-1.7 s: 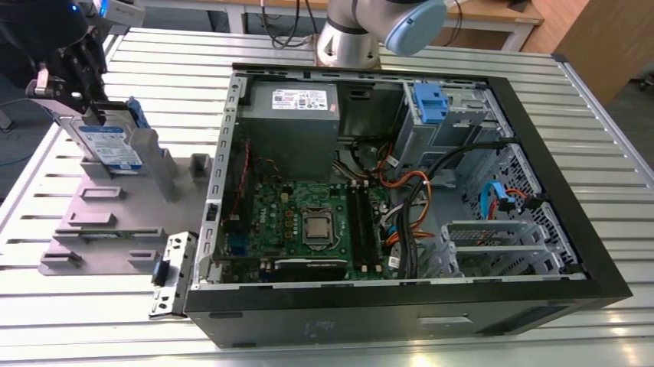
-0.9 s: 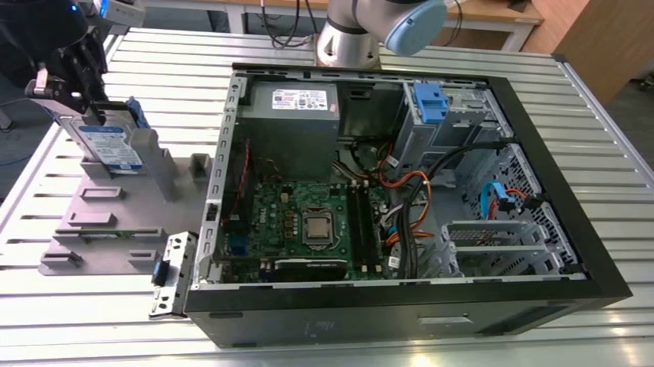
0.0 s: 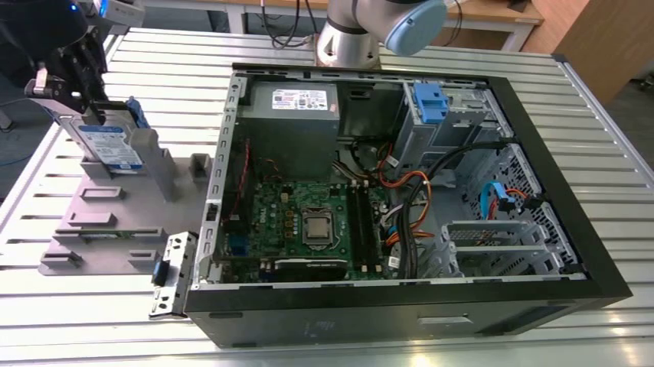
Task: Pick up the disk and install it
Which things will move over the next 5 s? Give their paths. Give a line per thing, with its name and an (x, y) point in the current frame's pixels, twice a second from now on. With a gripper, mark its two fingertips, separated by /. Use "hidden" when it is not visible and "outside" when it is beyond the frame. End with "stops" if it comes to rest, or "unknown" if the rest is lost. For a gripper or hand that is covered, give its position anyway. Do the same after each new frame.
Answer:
hard disk in blue caddy: (112, 139) (112, 138) (111, 137) (110, 135) (110, 135) (110, 134) (109, 132) (107, 130) (105, 126) (103, 123) (102, 122)
black robot gripper: (98, 123)/(103, 111) (97, 122)/(102, 110) (96, 122)/(101, 109) (96, 120)/(101, 108) (95, 119)/(100, 107) (94, 119)/(100, 106) (93, 117)/(98, 105) (91, 114)/(96, 101) (88, 110)/(93, 98) (86, 107)/(91, 95) (84, 106)/(90, 93)

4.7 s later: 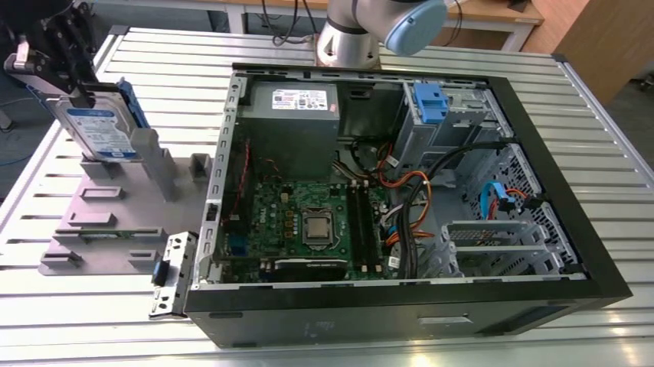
hard disk in blue caddy: (102, 122) (102, 122) (101, 120) (98, 115) (95, 111) (92, 106) (91, 105) (91, 104) (89, 101) (87, 98) (86, 97)
black robot gripper: (85, 106)/(90, 94) (84, 105)/(89, 93) (82, 103)/(87, 91) (79, 98)/(84, 86) (75, 93)/(80, 80) (71, 87)/(76, 75) (71, 86)/(76, 73) (70, 85)/(75, 73) (67, 81)/(73, 69) (65, 77)/(70, 65) (64, 75)/(69, 63)

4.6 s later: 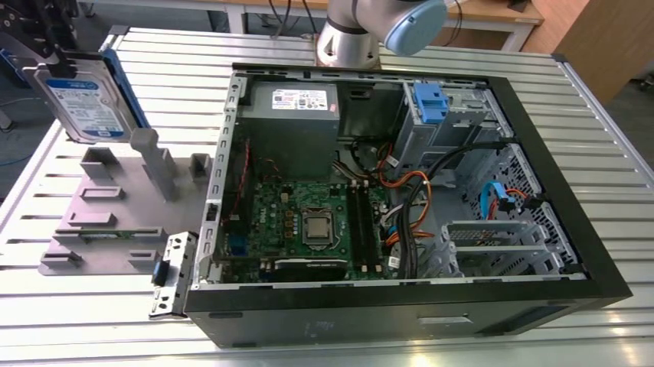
hard disk in blue caddy: (87, 98) (86, 96) (85, 95) (83, 92) (80, 89) (78, 85) (74, 81) (69, 70) (63, 60) (57, 51) (53, 43)
black robot gripper: (64, 76)/(69, 64) (63, 75)/(69, 63) (63, 74)/(68, 61) (60, 70)/(65, 58) (56, 65)/(61, 53) (53, 61)/(58, 48) (48, 54)/(54, 42) (40, 41)/(45, 29) (32, 28)/(37, 16) (27, 20)/(32, 8) outside

